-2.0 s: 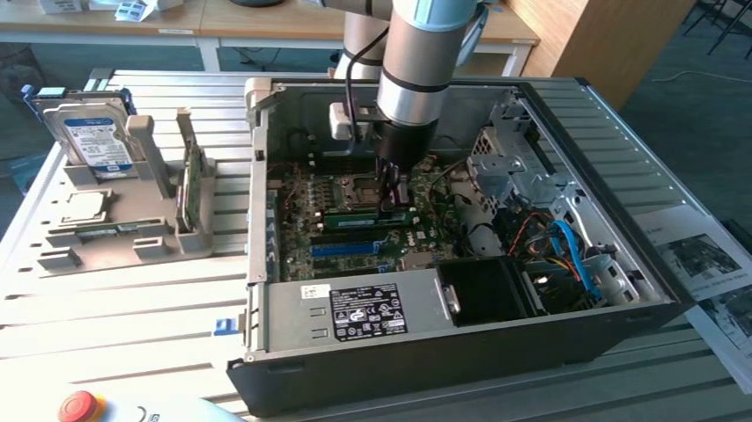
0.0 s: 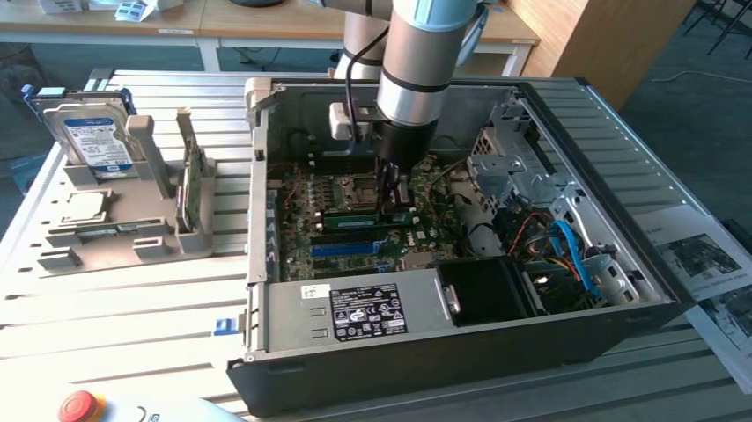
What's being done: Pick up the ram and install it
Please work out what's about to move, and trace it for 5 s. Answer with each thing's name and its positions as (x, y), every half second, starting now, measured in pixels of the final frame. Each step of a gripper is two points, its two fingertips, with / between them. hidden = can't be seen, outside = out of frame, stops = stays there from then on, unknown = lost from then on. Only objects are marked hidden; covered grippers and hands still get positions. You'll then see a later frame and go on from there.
gripper: (380, 214)/(382, 221) (380, 214)/(382, 221) (380, 213)/(382, 221) (381, 210)/(382, 218) (382, 206)/(383, 214) (382, 201)/(384, 209) (384, 196)/(385, 204) (385, 190)/(387, 198) (386, 184)/(388, 192) (387, 177)/(389, 185) (388, 171)/(391, 178)

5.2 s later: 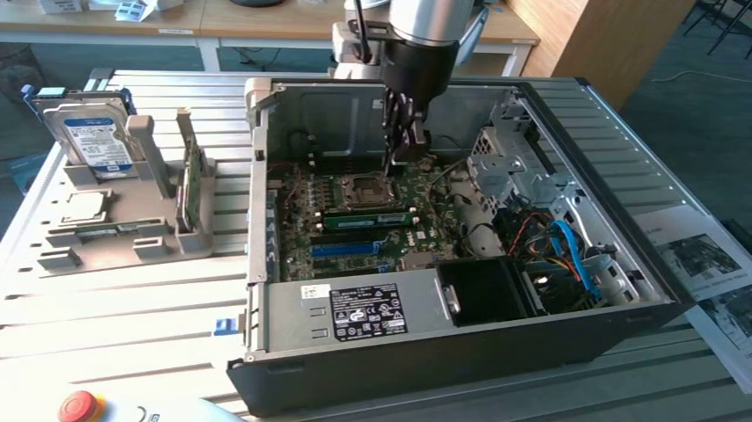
gripper: (389, 168)/(391, 176) (390, 163)/(392, 171) (390, 162)/(393, 169) (390, 162)/(393, 169) (390, 162)/(393, 169) (391, 164)/(392, 167) (391, 165)/(391, 165) (391, 165)/(391, 166) (394, 165)/(394, 165) (402, 165)/(402, 165) (411, 165)/(411, 165)

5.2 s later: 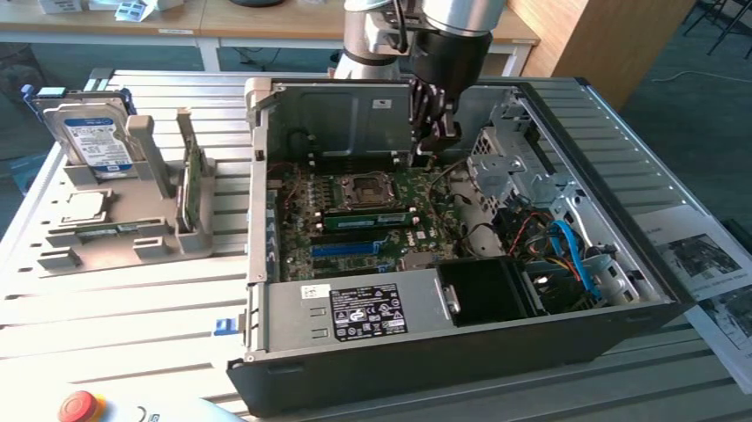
gripper: (415, 165)/(415, 165) (423, 165)/(423, 165) (426, 165)/(426, 165) (425, 166)/(425, 166) (424, 170)/(424, 170) (424, 172)/(424, 172) (423, 173)/(423, 174) (422, 176)/(422, 176) (421, 180)/(421, 180) (420, 183)/(420, 184) (419, 188)/(419, 188)

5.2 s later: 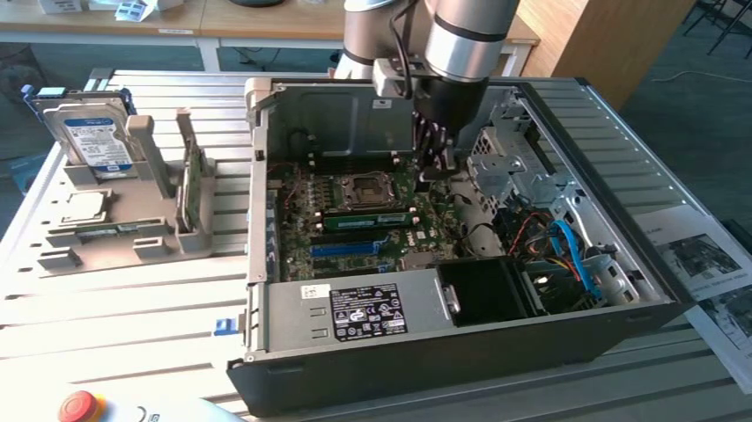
gripper: (418, 190)/(418, 190) (417, 194)/(417, 194) (416, 198)/(416, 199) (415, 203)/(415, 203) (414, 204)/(414, 205) (414, 205)/(414, 205) (413, 209)/(413, 209) stops

